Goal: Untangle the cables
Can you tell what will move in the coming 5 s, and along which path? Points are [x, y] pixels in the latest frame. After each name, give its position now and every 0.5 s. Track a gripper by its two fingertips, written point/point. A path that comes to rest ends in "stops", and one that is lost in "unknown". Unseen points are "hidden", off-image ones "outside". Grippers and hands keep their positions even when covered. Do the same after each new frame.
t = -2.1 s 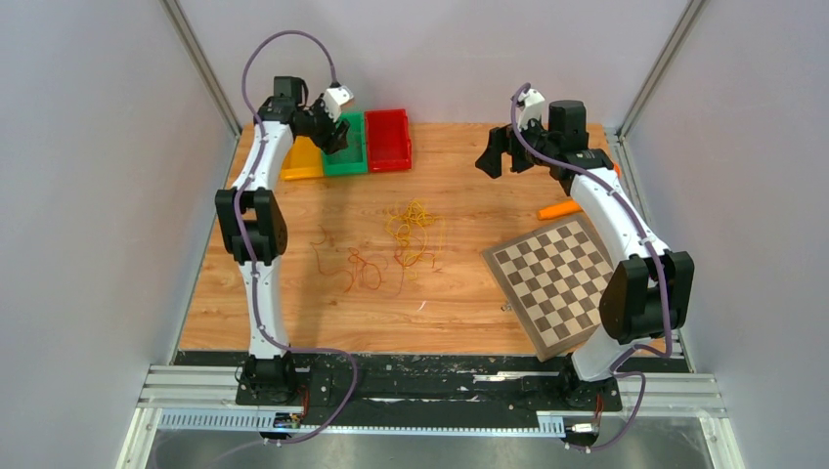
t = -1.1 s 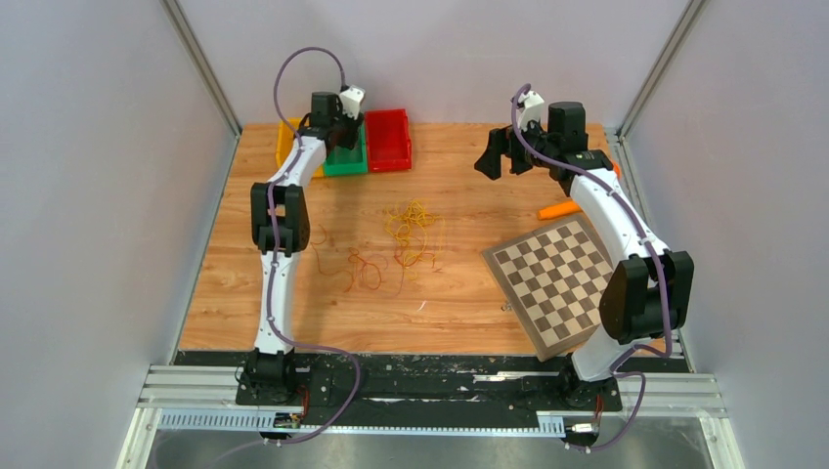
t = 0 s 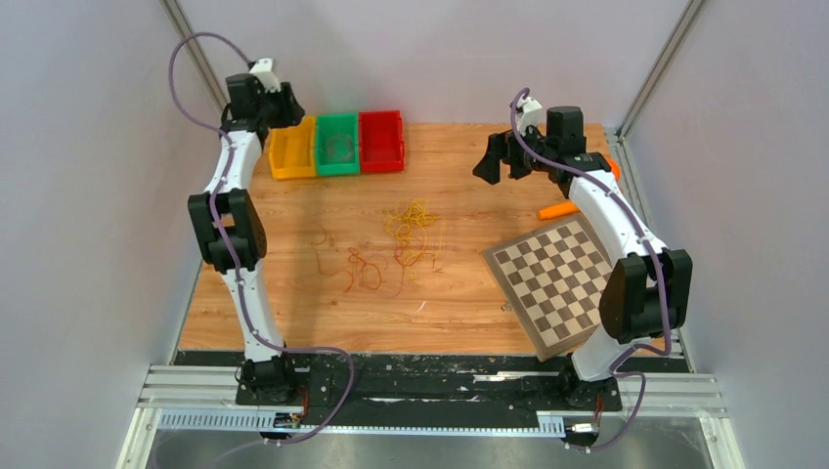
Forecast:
orange cable: [354, 267] [354, 267] [354, 267] [354, 267] [354, 267] [354, 267] [354, 267] [354, 267] [355, 266] [331, 189] [295, 115]
thin red cable: [396, 260] [396, 260] [396, 260] [396, 260] [396, 260] [396, 260] [396, 260] [396, 260] [396, 260] [398, 248] [400, 241]
robot's left gripper: [292, 112]/[307, 111] [299, 136]/[309, 132] [306, 142]/[310, 141] [321, 125]/[321, 125] [343, 137]/[343, 137] [337, 139]/[349, 137] [301, 95]/[331, 98] [322, 210]/[339, 230] [347, 277]/[358, 293] [313, 170]/[313, 170] [273, 78]/[273, 78]
robot's right gripper: [475, 171]/[502, 161] [475, 172]/[503, 162] [475, 172]/[503, 162] [476, 172]/[504, 162] [477, 174]/[505, 164] [477, 175]/[505, 165] [475, 175]/[503, 166] [466, 210]/[490, 196] [466, 229]/[488, 212] [467, 227]/[488, 209] [466, 219]/[488, 201]

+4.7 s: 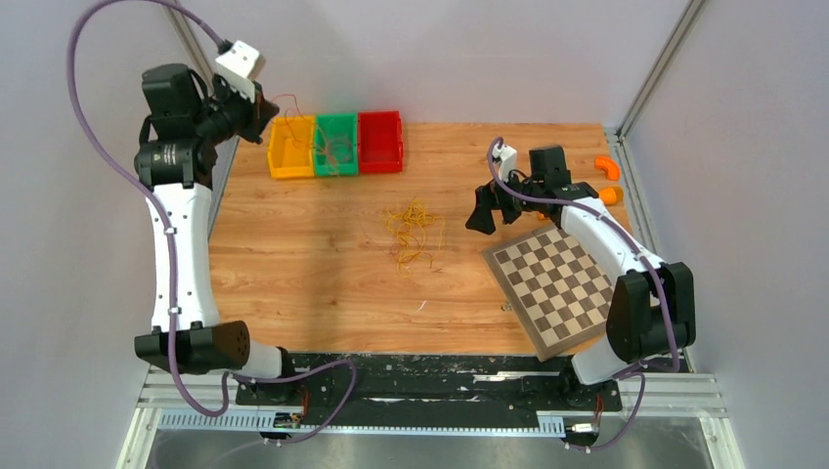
orange cable: [313, 139] [282, 99] [234, 57] [224, 40] [241, 77] [256, 87] [269, 85] [275, 94] [279, 110] [278, 97] [282, 106]
thin red cable: [399, 240] [400, 243] [393, 248] [387, 255] stops
robot's left gripper: [280, 109]/[280, 109] [259, 62]/[259, 62] [209, 15]/[209, 15] outside [226, 53]/[226, 53] [242, 79]/[242, 79] [253, 66]/[253, 66] [257, 69]/[257, 69] [266, 97]/[266, 97] [252, 58]/[252, 58] [267, 66]/[267, 66]
robot's right gripper: [467, 225]/[488, 207] [466, 219]/[488, 201] [464, 214]/[486, 197] [458, 214]/[479, 196] [456, 214]/[477, 196] [458, 213]/[480, 195] stops

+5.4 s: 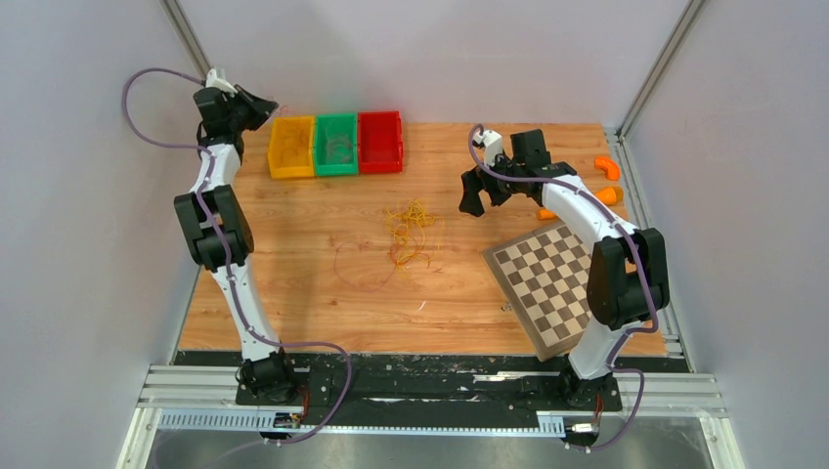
yellow cable: [411, 227] [411, 227] [411, 227] [411, 227] [411, 228] [409, 238] [398, 228] [404, 185] [402, 179] [393, 228] [390, 257]
orange cable: [290, 132] [294, 146] stops
thin red cable: [387, 255] [387, 255] [387, 255] [387, 255] [392, 255] [403, 259] [403, 260] [401, 240] [397, 237] [396, 246] [399, 250]
robot's left gripper: [274, 104]/[274, 104] [269, 131]/[286, 125] [256, 119]/[287, 124] [334, 201]/[353, 210] [367, 216]/[386, 226] [372, 189]/[388, 216] [386, 196]/[401, 222] [364, 229]/[380, 242] [364, 162]/[386, 189] [392, 221]/[398, 225] [379, 231]/[383, 235]
robot's right gripper: [460, 209]/[484, 191] [458, 207]/[481, 189] [431, 222]/[448, 203] [430, 234]/[447, 220] [436, 234]/[437, 233] [412, 201]/[412, 200] [391, 165]/[391, 164] [421, 63]/[423, 61] [416, 74]/[417, 72] [408, 51]/[408, 50] [407, 100]/[420, 81]

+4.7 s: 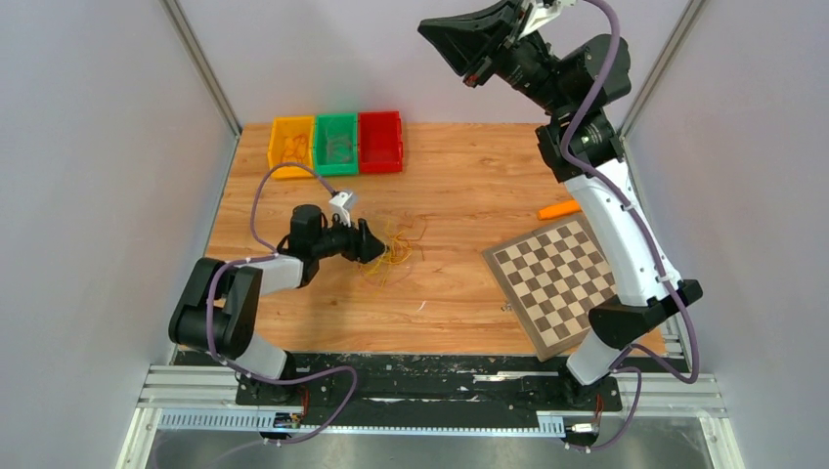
yellow cable: [391, 254] [390, 259] [389, 258] [389, 258] [397, 247] [400, 235] [403, 211] [395, 201] [400, 198] [403, 188] [389, 171]
thin red cable: [399, 249] [399, 250] [402, 247] [402, 247] [403, 255] [402, 269] [403, 269] [395, 271] [398, 272] [408, 264] [403, 258]
robot's left gripper: [375, 241]/[389, 247] [376, 222]/[384, 229] [358, 259]/[367, 277] [365, 292]/[365, 292] [386, 211]/[386, 211] [395, 174]/[395, 174] [364, 134]/[371, 143] [360, 184]/[377, 207] [381, 217]/[381, 217] [360, 237]/[361, 238] [339, 235]/[349, 251]
robot's right gripper: [420, 25]/[421, 23] [408, 183]/[423, 160] [425, 220]/[439, 200] [428, 221]/[442, 201] [413, 210]/[423, 180] [391, 229]/[389, 189] [379, 194]/[379, 193] [376, 169]/[376, 168] [378, 154]/[379, 153] [403, 105]/[403, 104] [403, 87]/[404, 86]

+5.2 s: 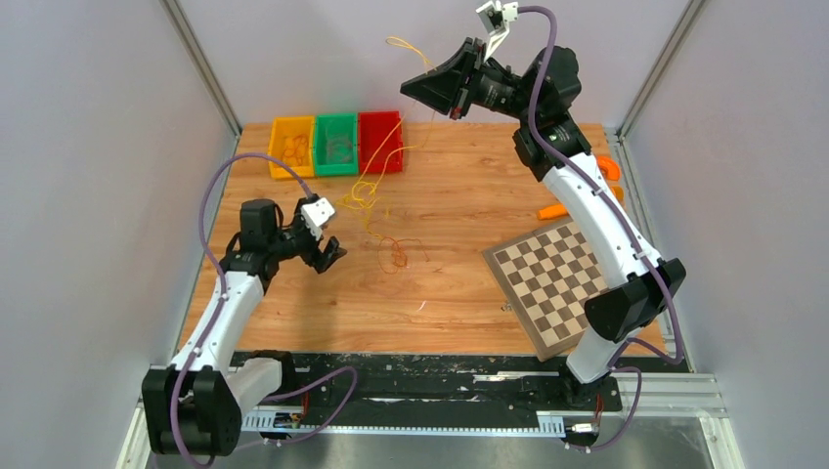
yellow cable: [381, 165] [431, 183] [415, 172] [394, 170] [394, 175] [405, 179] [409, 180] [407, 173] [415, 165] [465, 155] [479, 160]
thin red cable: [399, 257] [423, 267] [421, 259] [403, 251] [400, 251] [408, 255] [413, 257] [414, 256] [411, 251] [416, 235] [424, 223]
robot's left gripper: [329, 227]/[347, 251] [345, 192]/[362, 209] [386, 180]/[408, 198] [353, 242]/[378, 242] [338, 238]/[357, 243] [353, 220]/[372, 241] [369, 178]/[387, 203] [366, 221]/[385, 244] [403, 232]/[403, 233] [345, 256]/[345, 256] [304, 277]/[304, 277]
robot's right gripper: [403, 85]/[403, 85] [391, 89]/[392, 88] [379, 92]/[379, 91] [405, 38]/[406, 37] [409, 47]/[409, 46] [403, 60]/[403, 59] [392, 75]/[392, 74] [393, 51]/[393, 50] [397, 40]/[397, 38] outside outside

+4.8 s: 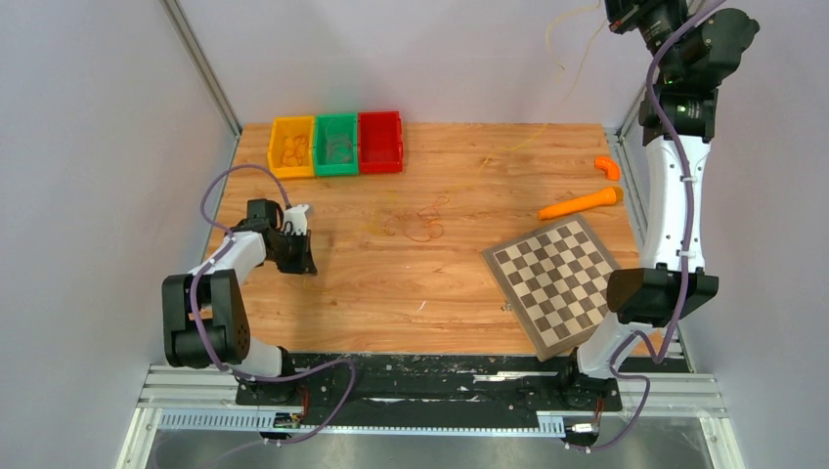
yellow cable: [499, 149] [477, 154] [474, 147] [473, 153] [472, 158] [465, 172] [426, 189] [425, 185] [435, 145] [465, 175] [464, 172]
thin red cable: [420, 224] [426, 222] [429, 222] [427, 233] [426, 245] [416, 263] [398, 262] [403, 269] [411, 264] [417, 269] [415, 262]
robot's left gripper: [316, 272]/[316, 272] [302, 259]/[325, 266] [399, 190]/[412, 217] [434, 178]/[435, 209] [443, 208]/[443, 208] [406, 238]/[406, 238] [399, 235]/[399, 235] [400, 223]/[400, 223] [399, 251]/[399, 251] [372, 300]/[372, 300] [343, 278]/[343, 278]
robot's right gripper: outside outside [520, 8]/[521, 7] [521, 11]/[521, 11] [519, 27]/[520, 26] [490, 73]/[491, 73] [445, 100]/[446, 99] [429, 94]/[430, 93] outside outside [573, 12]/[575, 11]

